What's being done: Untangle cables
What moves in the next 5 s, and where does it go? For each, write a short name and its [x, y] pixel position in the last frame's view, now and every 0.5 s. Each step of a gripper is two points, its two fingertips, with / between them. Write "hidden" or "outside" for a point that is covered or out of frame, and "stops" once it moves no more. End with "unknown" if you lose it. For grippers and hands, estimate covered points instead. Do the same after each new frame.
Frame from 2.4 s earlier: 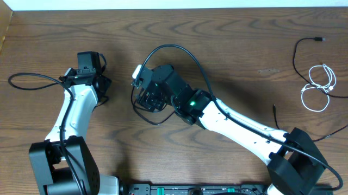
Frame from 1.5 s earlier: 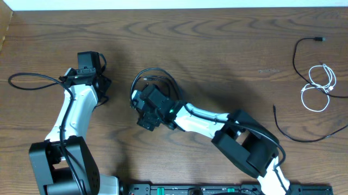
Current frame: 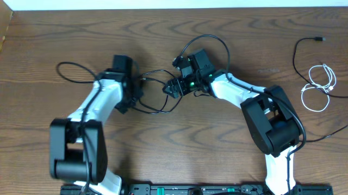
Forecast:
short black cable: [158, 95] [162, 94] [165, 96] [182, 100] [185, 98] [174, 94] [170, 96] [171, 97] [172, 97] stops
robot's left gripper: [125, 106]/[136, 97] [139, 109]/[143, 105] [141, 106]/[142, 105] [163, 95]/[164, 95] [170, 85]/[171, 85] [149, 79]/[150, 79] [136, 85]/[137, 84] [135, 89]/[137, 87] [142, 92]/[151, 88] [138, 91]/[151, 86] [137, 91]/[153, 85]
robot's right gripper: [164, 90]/[178, 84] [166, 89]/[179, 83] [163, 88]/[169, 84] [186, 79]/[190, 78] [188, 82]/[195, 80] [174, 92]/[181, 86] [175, 94]/[184, 87] [171, 90]/[187, 82] [189, 90]/[205, 86] [195, 94]/[195, 94] [201, 94]/[201, 94]

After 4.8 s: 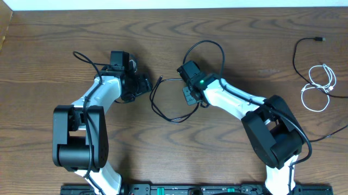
short black cable: [172, 99] hidden hidden hidden [251, 57] [262, 60] [267, 77] stops
robot's left gripper: [137, 92]/[152, 86] [136, 90]/[153, 84] [128, 90]/[148, 83] stops
robot's right gripper: [197, 94]/[197, 94] [201, 78]/[201, 78] [206, 32]/[206, 32] outside outside outside outside [278, 31]/[308, 30] [263, 54]/[292, 60] [287, 59]/[314, 71] [328, 93]/outside

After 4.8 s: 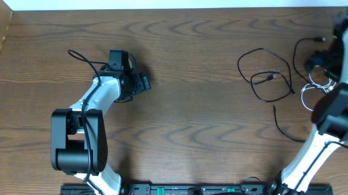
long black cable: [312, 94] [312, 94] [312, 94] [321, 59] [317, 35] [280, 42] [243, 48] [249, 51] [255, 53] [261, 56] [266, 65]
robot's right gripper: [312, 77]/[336, 93] outside [347, 118]/outside outside [343, 6]/[343, 6] [300, 6]/[300, 6] outside outside outside [302, 28]/[302, 28] [322, 56]/[322, 56]

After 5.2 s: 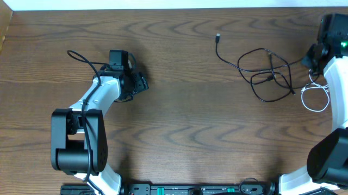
long black cable: [268, 68] [276, 70] [285, 70] [289, 70] stops
robot's right gripper: [319, 63]/[326, 66] [304, 61]/[330, 76] [271, 71]/[293, 84] [231, 86]/[253, 90] [203, 90]/[225, 86] [205, 86]/[229, 81] [205, 86]/[229, 81] [205, 86]/[229, 81] [202, 85]/[225, 80] stops

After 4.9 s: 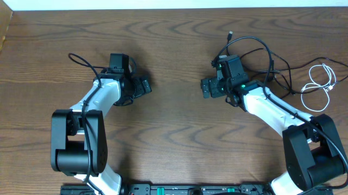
robot's right gripper: [202, 85]/[225, 80] [205, 84]/[228, 79] [223, 98]/[248, 95] [235, 106]/[258, 101] [234, 112]/[256, 105] [236, 119]/[259, 112] [237, 122]/[260, 115] [240, 122]/[265, 113] [242, 119]/[268, 110] [249, 114]/[278, 105] [259, 110]/[289, 107]

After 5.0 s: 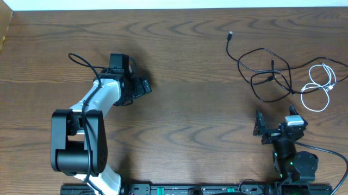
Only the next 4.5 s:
robot's left gripper: [127, 96]/[149, 88] [127, 96]/[149, 88] [127, 96]/[149, 88] [127, 96]/[149, 88] [127, 96]/[149, 88] [126, 97]/[148, 89] [120, 84]/[144, 75] [121, 82]/[144, 74] [123, 97]/[145, 90] [122, 105]/[144, 98]

